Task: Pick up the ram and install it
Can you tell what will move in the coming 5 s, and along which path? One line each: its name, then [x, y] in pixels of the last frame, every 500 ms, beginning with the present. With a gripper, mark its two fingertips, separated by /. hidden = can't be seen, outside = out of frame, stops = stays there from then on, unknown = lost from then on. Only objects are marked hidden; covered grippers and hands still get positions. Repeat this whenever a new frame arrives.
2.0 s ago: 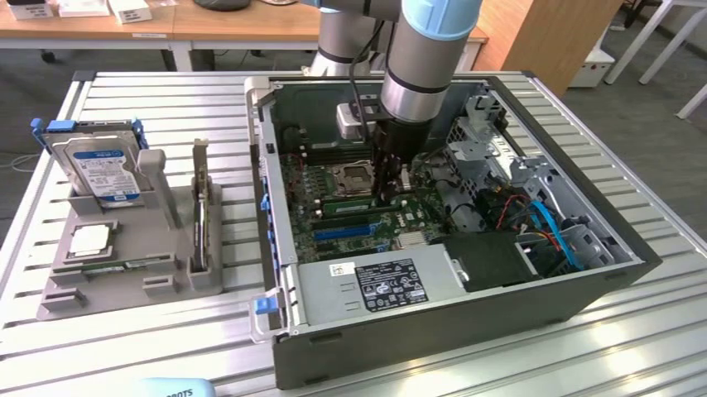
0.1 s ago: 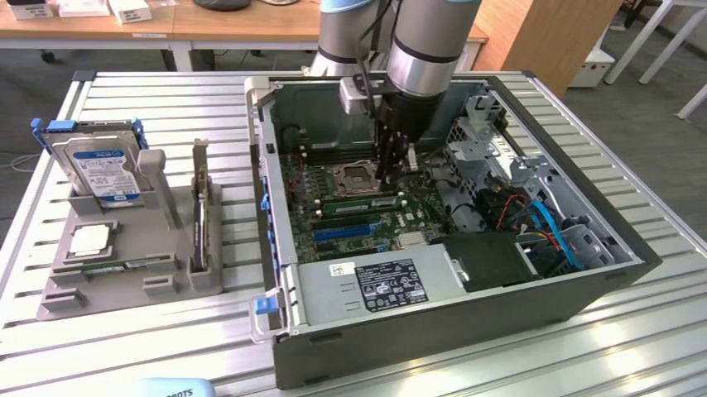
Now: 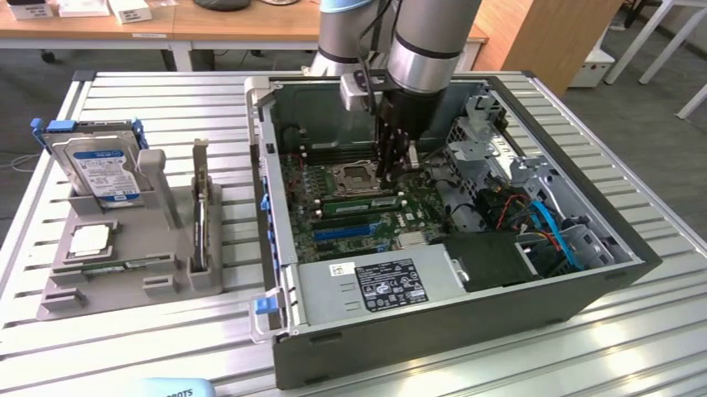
black robot gripper: [387, 186]/[384, 178] [388, 181]/[386, 172] [390, 177]/[387, 168] [391, 175]/[388, 166] stops

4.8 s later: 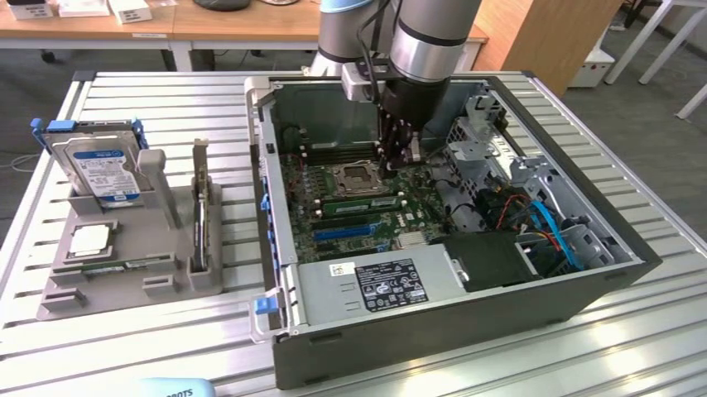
black robot gripper: [390, 171]/[389, 168] [394, 172]/[393, 168] [398, 172]/[397, 169] [403, 172]/[402, 169] [407, 172]/[406, 169] [409, 172]/[408, 169] [410, 173]/[409, 169] [411, 173]/[410, 170] [410, 175]/[409, 171] [410, 178]/[408, 174] [409, 180]/[407, 177]

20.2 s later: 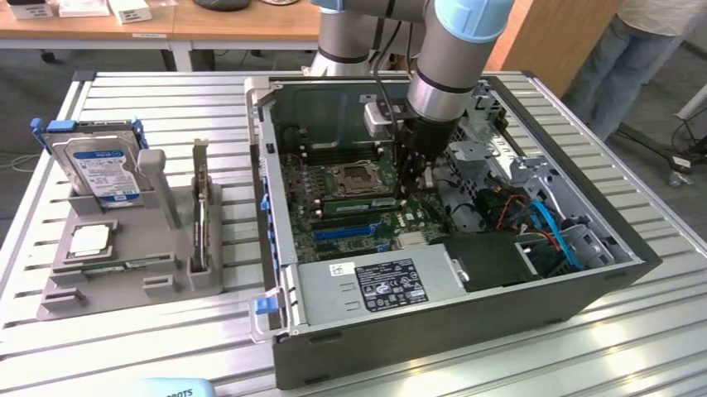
black robot gripper: [402, 198]/[401, 195] [404, 194]/[403, 190] [405, 189]/[404, 186] [407, 186]/[405, 183] [405, 187]/[404, 183] [401, 187]/[400, 184] [391, 189]/[390, 186] [380, 191]/[379, 187] [369, 192]/[368, 189] [362, 193]/[361, 190] [358, 194]/[357, 191]

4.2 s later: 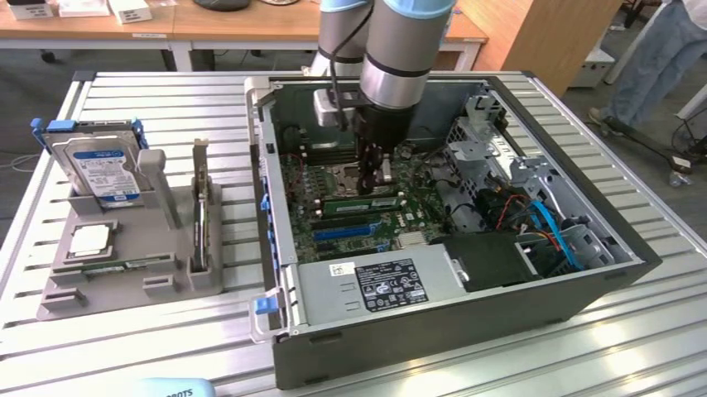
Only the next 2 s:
black robot gripper: [365, 193]/[363, 190] [361, 194]/[360, 190] [357, 194]/[356, 191] [353, 195]/[352, 191] [349, 195]/[348, 192]

